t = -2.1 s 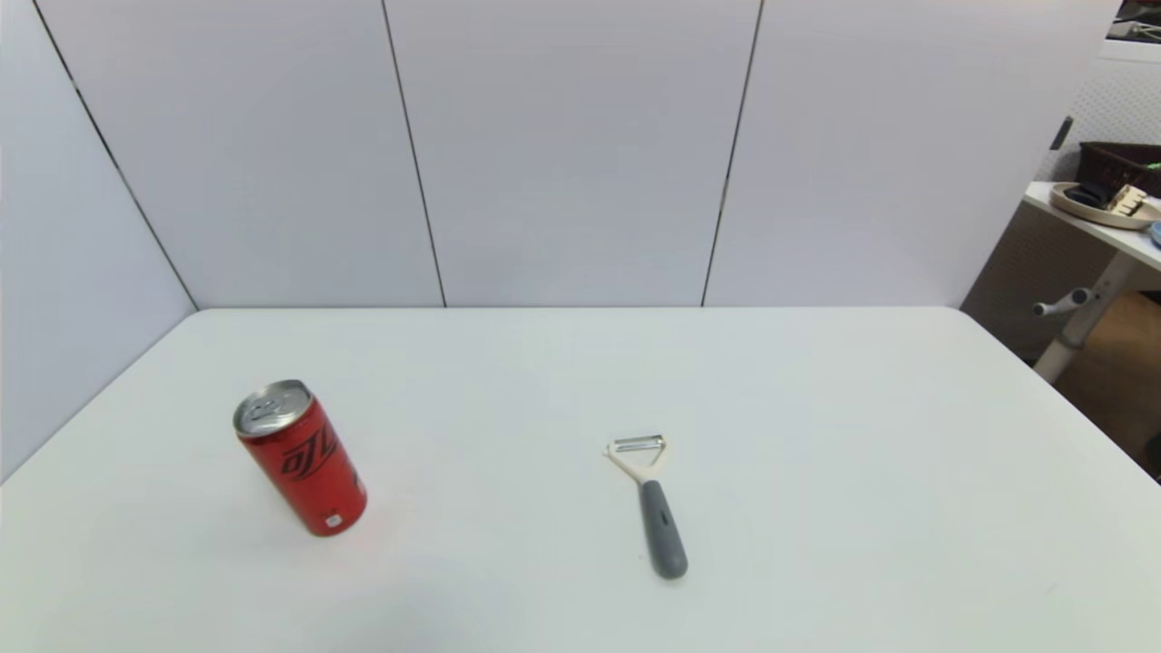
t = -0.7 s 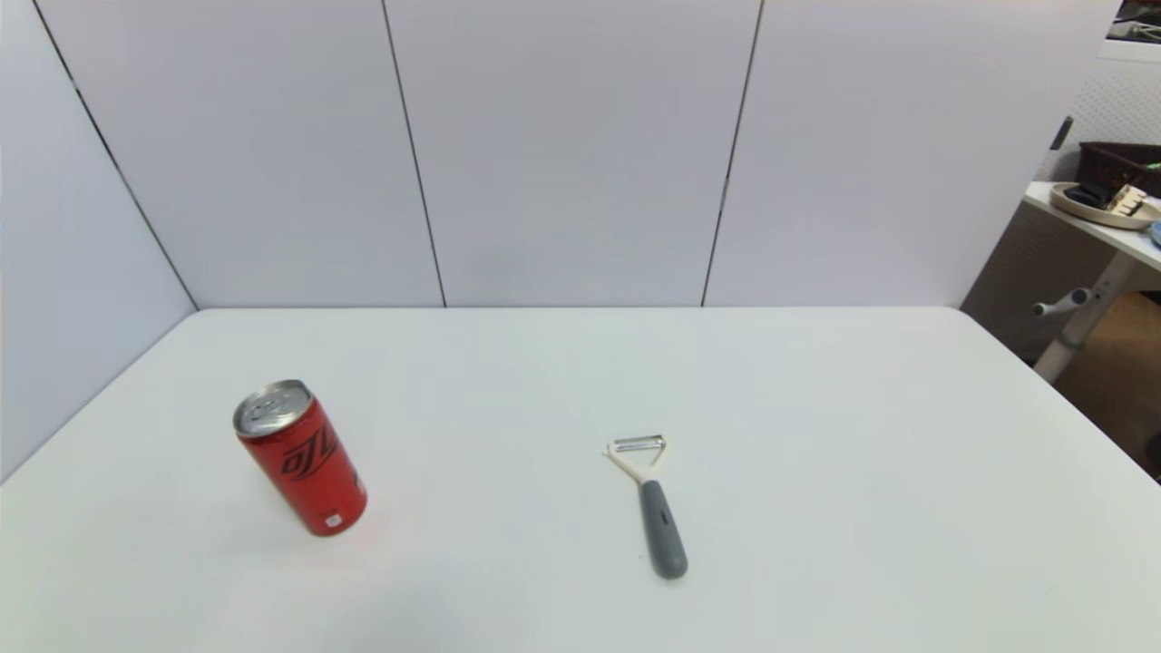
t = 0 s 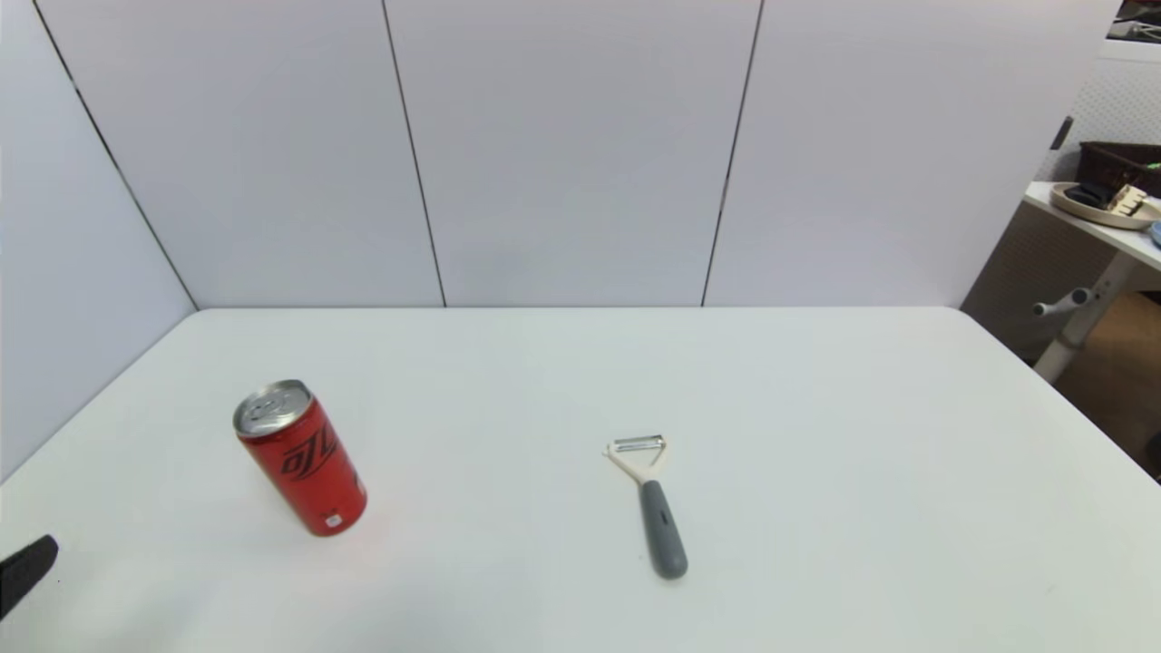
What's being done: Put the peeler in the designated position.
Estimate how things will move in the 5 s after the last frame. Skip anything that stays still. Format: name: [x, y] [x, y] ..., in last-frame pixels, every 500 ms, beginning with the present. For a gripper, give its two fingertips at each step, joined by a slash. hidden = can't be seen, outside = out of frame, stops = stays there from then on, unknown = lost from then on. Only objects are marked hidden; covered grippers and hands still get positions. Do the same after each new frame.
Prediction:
black robot gripper: [54, 542]/[0, 499] [182, 376]/[90, 283] [396, 365]/[302, 284] [616, 366]/[523, 301] [723, 388]/[614, 341] [717, 432]/[597, 402] [701, 469]/[589, 450] [708, 485]/[600, 474] [714, 501]/[612, 498] [717, 513]/[617, 516] [714, 518]/[620, 526]

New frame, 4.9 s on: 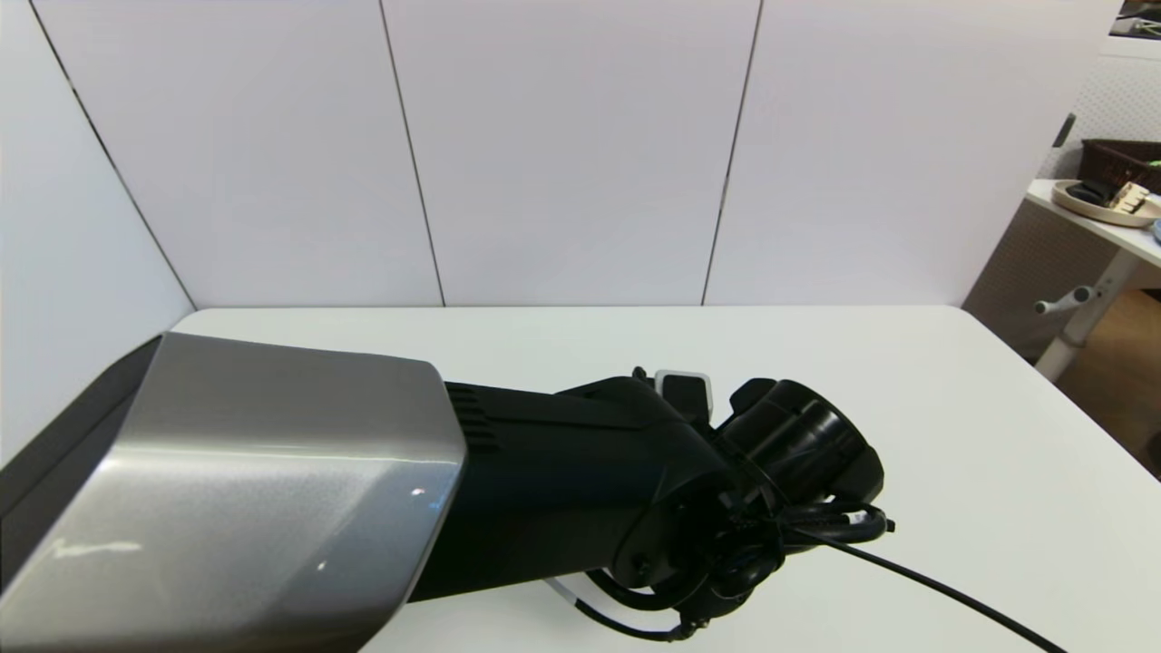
gray-handled peeler: hidden hidden hidden hidden hidden [214, 160] [215, 98] [264, 112] [306, 197] [316, 283] [326, 370]
black robot gripper: [717, 517]/[619, 524] [708, 522]/[624, 529] [686, 527]/[641, 532] [680, 528]/[646, 533] [648, 442]/[610, 446] [350, 240]/[312, 237] [217, 117]/[188, 97] [259, 132]/[245, 103] [298, 212]/[294, 183] [307, 297]/[308, 269] [316, 381]/[323, 354]

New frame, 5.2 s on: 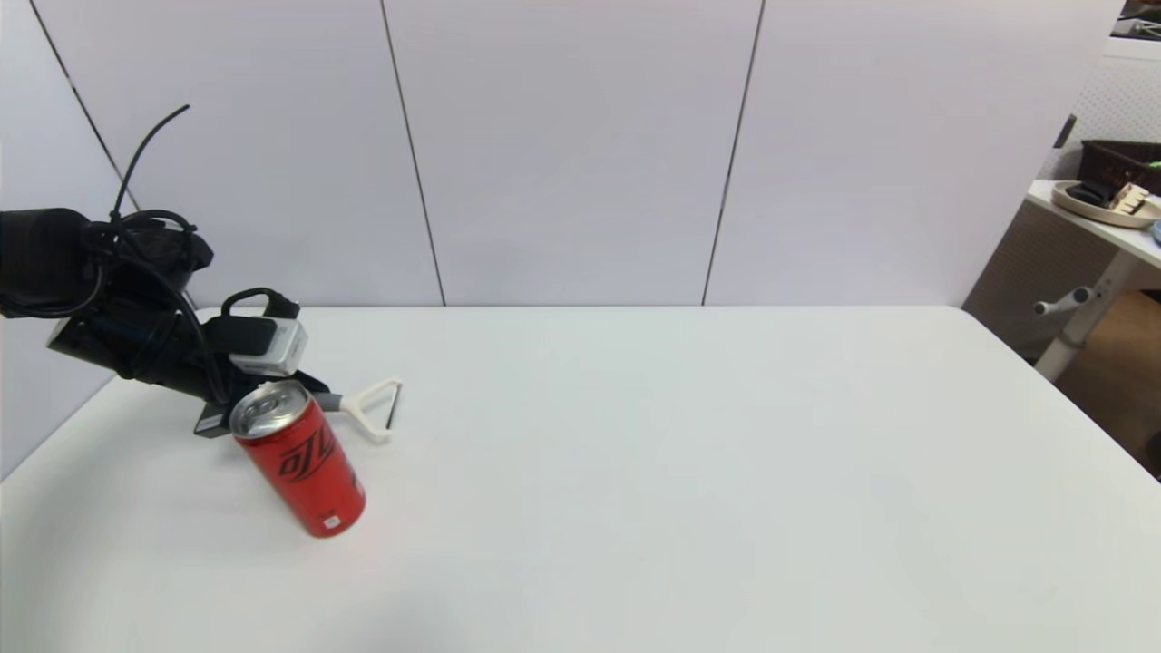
black robot gripper: [319, 415]/[328, 388] [314, 401]/[320, 358] [308, 387]/[312, 328] [298, 364]/[298, 293] [218, 210]/[203, 205] [157, 380]/[94, 362] [105, 528]/[0, 499] outside outside outside outside

